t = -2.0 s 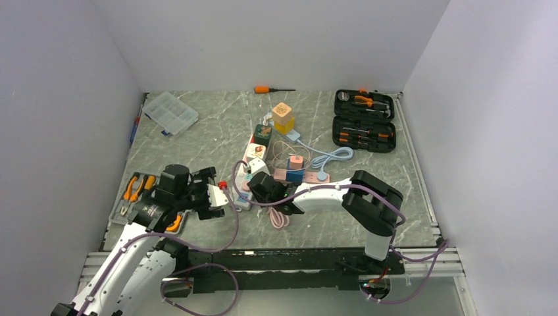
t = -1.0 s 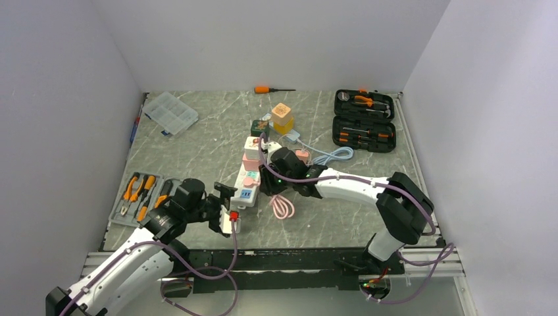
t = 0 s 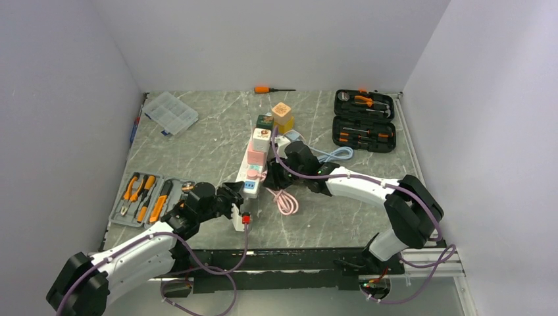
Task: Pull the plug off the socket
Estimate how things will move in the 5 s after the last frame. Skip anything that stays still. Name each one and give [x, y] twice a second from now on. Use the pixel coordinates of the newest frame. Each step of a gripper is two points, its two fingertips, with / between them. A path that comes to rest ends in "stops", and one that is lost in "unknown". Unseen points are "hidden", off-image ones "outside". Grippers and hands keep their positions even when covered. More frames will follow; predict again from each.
white power strip: [256, 161] [256, 160] [254, 160] [253, 159] [252, 159] [252, 159] [252, 159] [252, 159] [250, 161] [247, 163] [244, 166]
pink power strip: [302, 176] [302, 176] [302, 176] [302, 175] [301, 175] [301, 175] [301, 175] [301, 175] [303, 177] [308, 181] [313, 185]
blue cube adapter: hidden hidden [299, 164] [296, 166] [296, 166] [296, 166] [296, 167] [296, 167] [298, 170] [301, 175] [304, 180]
small pink charger plug: hidden hidden [302, 154] [299, 153] [300, 153] [299, 153] [299, 153] [300, 153] [301, 156] [302, 162] [304, 169]
round pink plug: [253, 174] [255, 171] hidden hidden hidden hidden hidden hidden hidden hidden [267, 205]
bundled pink cord: [285, 201] [289, 202] [289, 205] hidden hidden hidden hidden [285, 209] [287, 213] [291, 222] [294, 231]
dark green cube adapter: [265, 124] [269, 122] [271, 123] [270, 124] [269, 124] [269, 125] [269, 126] [269, 126] [266, 128] [259, 130] [253, 132]
white cube adapter: [262, 139] [266, 136] [268, 138] [266, 140] [266, 140] [266, 141] [267, 142] [268, 142] [263, 145] [254, 148] [246, 152]
pink cube adapter: [256, 155] [258, 152] [258, 152] [257, 153] [255, 154] [256, 154] [256, 154] [256, 154] [253, 156] [248, 160] [242, 164]
robot's left gripper: [244, 185]/[243, 193] [244, 181]/[242, 189] [244, 180]/[242, 188] [240, 181]/[237, 189] [241, 181]/[238, 188] [241, 181]/[237, 189] [240, 183]/[237, 191] [240, 183]/[237, 190] [241, 185]/[237, 193] [237, 192]/[234, 199] [227, 198]/[225, 209]
robot's right gripper: [263, 185]/[268, 182] [262, 186]/[278, 173] [263, 189]/[278, 173] [260, 181]/[271, 169] [261, 178]/[264, 175] [262, 178]/[265, 175] [262, 179]/[265, 175] [263, 177]/[267, 174] [265, 176]/[269, 173] [279, 166]/[283, 164] [278, 212]/[285, 205]

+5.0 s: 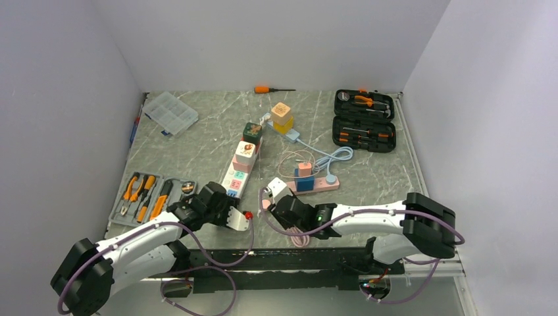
blue cube adapter: [304, 181] [305, 181] [306, 181] [307, 181] [311, 184] [316, 187] stops
small pink charger plug: [304, 169] [305, 169] [305, 168] [305, 168] [309, 172] [313, 177] stops
round pink plug: [267, 205] [266, 205] [265, 205] [263, 205] [268, 211] [274, 219] [278, 223] [281, 226] [284, 228] stops
bundled pink cord: [295, 232] [293, 230] [291, 227] [289, 225] [295, 230] [303, 237] [307, 242] [310, 246] [312, 248] stops
robot's left gripper: [227, 198]/[224, 212] [236, 192]/[231, 217] [266, 165]/[263, 187] [278, 181]/[273, 199] [279, 188]/[274, 204] [286, 195]/[280, 210] [289, 203]/[283, 218] [280, 179]/[278, 197] [281, 192]/[279, 208] [294, 198]/[291, 213] [297, 185]/[297, 199]
robot's right gripper: [278, 214]/[287, 205] [295, 189]/[312, 184] [326, 186]/[336, 190] [338, 188]/[343, 192] [337, 178]/[341, 181] [334, 165]/[337, 167] [337, 154]/[344, 159] [347, 190]/[348, 191] [339, 175]/[340, 176] [322, 160]/[323, 161] [335, 156]/[347, 166]

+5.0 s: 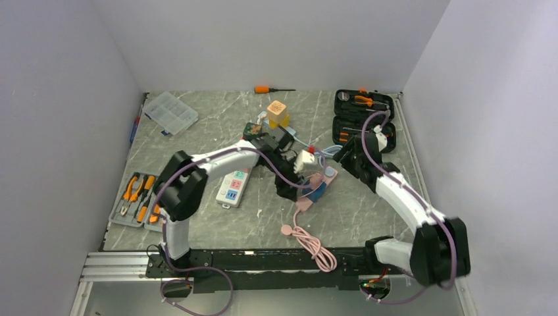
blue cube adapter: [316, 189] [313, 187] [311, 184] hidden hidden hidden hidden hidden hidden [321, 174] [319, 173]
small pink charger plug: [316, 180] [313, 179] [310, 179] [308, 175] [305, 172] [308, 171] [312, 170] [316, 169] [320, 168] stops
round pink plug: [286, 230] [286, 230] [285, 230] [279, 225] [271, 219] [277, 219] [283, 218] [289, 217] [296, 217] [303, 218] [306, 218]
bundled pink cord: [315, 250] [314, 249] [314, 249] [308, 241] [301, 233] [305, 235] [309, 238] [313, 240] [317, 242] [322, 247] [324, 247]
robot's left gripper: [297, 185]/[297, 200] [268, 155]/[269, 174] [261, 160]/[262, 179] [257, 162]/[258, 181] [257, 162]/[259, 181] [258, 163]/[259, 183] [257, 164]/[258, 184] [257, 165]/[257, 185] [262, 158]/[262, 179] [268, 150]/[268, 171] [290, 148]/[287, 169]
robot's right gripper: [335, 156]/[347, 166] [311, 191]/[332, 197] [301, 209]/[322, 209] [287, 197]/[309, 197] [294, 192]/[316, 194] [311, 186]/[329, 192] [327, 185]/[346, 195] [316, 192]/[336, 199] [305, 191]/[326, 197] [312, 192]/[323, 195] [319, 194]/[331, 193]

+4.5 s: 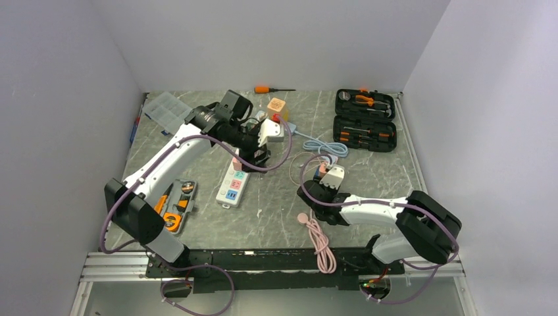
blue cube adapter: [321, 174] [319, 173] [318, 172] [316, 171] [315, 172] [313, 174] [313, 178] [313, 181] [313, 181] [311, 182] [308, 181]
small pink charger plug: [323, 167] [320, 164] [317, 161] [314, 159] [312, 161] hidden [306, 175] [303, 180] [302, 181] [300, 180] [295, 178]
round pink plug: [303, 218] [306, 218] [310, 218] [312, 218] [312, 219] [313, 220] [313, 224] stops
bundled pink cord: [322, 247] [324, 247] [327, 247] [329, 247] [329, 247] [330, 249] stops
light blue cable: [323, 146] [318, 146] [313, 147] [309, 148] stops
robot's left gripper: [267, 152]/[267, 172] [290, 148]/[286, 169] [300, 154]/[293, 176] [309, 152]/[299, 174] [317, 156]/[304, 176] [314, 163]/[303, 174] [310, 170]/[303, 175] [307, 173]/[301, 178] [306, 172]/[299, 177] [306, 170]/[293, 181] [293, 155]/[278, 176]
robot's right gripper: [312, 191]/[322, 194] [319, 194]/[331, 194] [314, 188]/[326, 186] [313, 188]/[324, 186] [311, 189]/[322, 187] [310, 191]/[321, 187] [304, 196]/[323, 189] [311, 182]/[332, 181] [312, 192]/[328, 195] [309, 196]/[317, 198] [314, 192]/[319, 193]

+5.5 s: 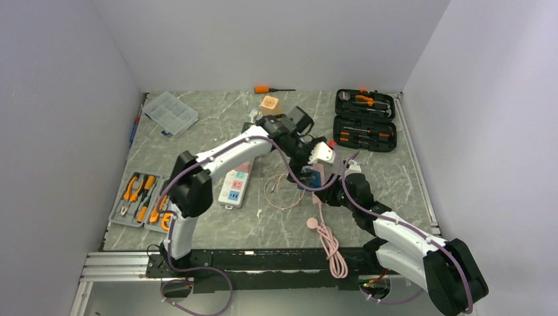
pink power strip: [318, 179] [319, 177] [320, 175] [320, 175] [315, 167] [310, 164] [308, 165] [303, 169] [298, 171] [301, 170] [306, 168]
blue cube adapter: [310, 180] [309, 178] [309, 177] [309, 176] [305, 172] [299, 171] [295, 171] [291, 173] [285, 175] [287, 174] [291, 171]
small pink charger plug: [294, 177] [294, 175] [294, 174] [293, 172] hidden hidden hidden [273, 170] [268, 170] [271, 169] [275, 166]
round pink plug: [312, 223] [312, 222] [312, 220] [312, 219] [310, 214] [310, 212] stops
bundled pink cord: [333, 251] [333, 250] [333, 249] [332, 247] [327, 240] [325, 237] [322, 236] stops
robot's left gripper: [316, 162]/[309, 185] [314, 164]/[312, 187] [313, 169]/[312, 186] [311, 169]/[311, 184] [302, 163]/[303, 179] [296, 162]/[298, 177] [292, 162]/[294, 177] [290, 164]/[291, 179] [284, 168]/[285, 182] [291, 165]/[292, 180] [293, 164]/[294, 179]
robot's right gripper: [317, 190]/[322, 191] [317, 189]/[322, 190] [318, 188]/[323, 189] [319, 186]/[324, 187] [314, 180]/[319, 181] [310, 177]/[315, 178] [305, 178]/[319, 181] [301, 179]/[318, 181] [301, 183]/[319, 184] [291, 186]/[307, 186] [289, 187]/[296, 187]

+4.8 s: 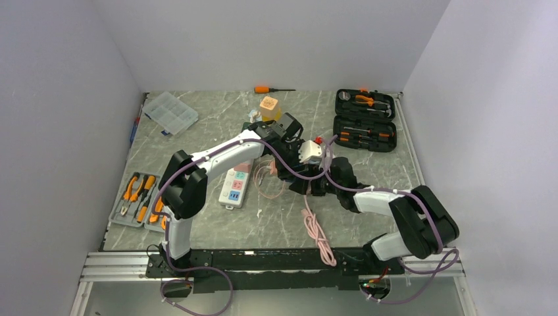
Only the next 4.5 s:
pink power strip: [305, 169] [308, 167] [307, 167] [305, 166] [304, 165] [313, 160] [322, 166] stops
blue cube adapter: [290, 172] [293, 170] [293, 170] [294, 171] [292, 170] [272, 173] [269, 184] [279, 186] [277, 194] [272, 190]
small pink charger plug: [275, 167] [277, 164] [277, 165] hidden hidden hidden [251, 179] [263, 183] [262, 196] [257, 196]
round pink plug: [306, 212] [306, 211] [307, 211] [310, 210] [313, 210] [318, 209] stops
light blue cable: hidden hidden hidden hidden hidden [297, 139] [310, 142] stops
robot's left gripper: [293, 165]/[294, 180] [295, 163]/[297, 178] [293, 161]/[294, 176] [291, 162]/[291, 177] [290, 162]/[290, 178] [273, 161]/[274, 176] [265, 177]/[267, 191] [277, 182]/[284, 192] [279, 189]/[292, 198] [259, 157]/[271, 172]
robot's right gripper: [290, 187]/[302, 188] [294, 185]/[298, 186] [296, 185]/[301, 185] [297, 185]/[302, 185] [297, 185]/[303, 186] [303, 182]/[309, 182] [313, 187]/[327, 190] [325, 172]/[344, 179] [326, 170]/[345, 179] [320, 165]/[338, 173]

